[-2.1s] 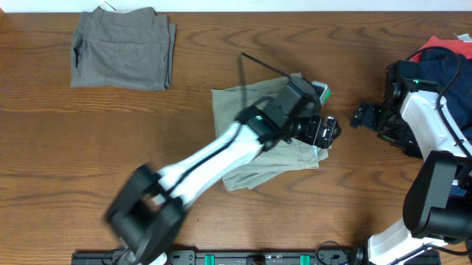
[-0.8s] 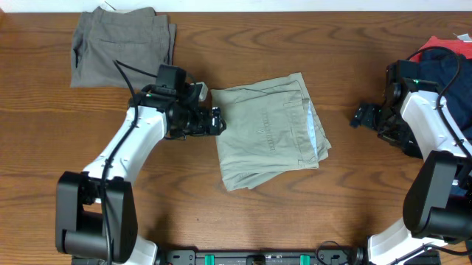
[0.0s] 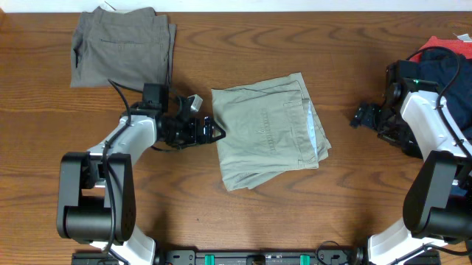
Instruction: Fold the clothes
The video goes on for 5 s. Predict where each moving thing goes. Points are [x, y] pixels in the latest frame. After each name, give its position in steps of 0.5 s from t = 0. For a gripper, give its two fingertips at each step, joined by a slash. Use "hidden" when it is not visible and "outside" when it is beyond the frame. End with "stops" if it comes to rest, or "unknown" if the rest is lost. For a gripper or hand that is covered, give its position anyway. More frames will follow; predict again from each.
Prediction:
folded khaki shorts: [268, 130] [268, 130] [269, 130] [271, 130] [272, 130] [266, 126] [232, 91] [190, 56] [159, 41] [141, 37] [135, 36]
robot's left gripper: [205, 139]/[226, 135] [209, 140]/[228, 132] [214, 139]/[231, 129] [228, 141]/[242, 132] [230, 142]/[235, 139] [226, 132]/[227, 132] [195, 83]/[196, 83] [158, 46]/[159, 46] [137, 20]/[137, 20] [110, 19]/[111, 19] [104, 11]/[104, 11]

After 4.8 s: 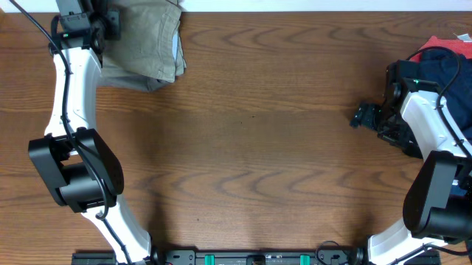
folded khaki shorts: [133, 35] [136, 36] [128, 33] [125, 34] [124, 37] stops
robot's left gripper: [104, 13]/[105, 13] [107, 18]/[108, 18] [84, 18]/[85, 18] [75, 19]/[76, 19] [70, 28]/[90, 28] [61, 30]/[91, 26] [113, 46]/[114, 45] [140, 70]/[140, 70] [138, 64]/[139, 64] [83, 33]/[84, 33] [71, 69]/[73, 69]

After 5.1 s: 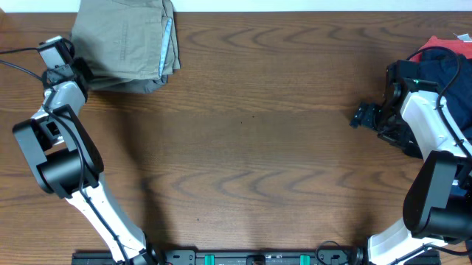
robot's left gripper: [71, 69]/[72, 68] [52, 39]/[75, 26] [99, 98]/[127, 76] [113, 126]/[139, 101] [118, 158]/[150, 135] [142, 171]/[176, 165] [141, 147]/[177, 152] [136, 150]/[172, 153] [126, 150]/[163, 148] stops

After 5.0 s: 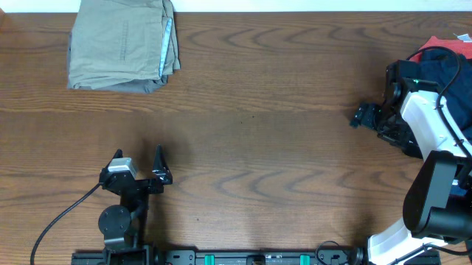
robot's right gripper: [357, 126]/[390, 142] [357, 126]/[390, 142] [357, 126]/[390, 142] [354, 116]/[389, 131] [349, 109]/[390, 121] [361, 128]/[402, 140] [349, 146]/[385, 153] [348, 145]/[382, 150] [347, 143]/[382, 148] [343, 146]/[377, 149] [343, 146]/[377, 149]

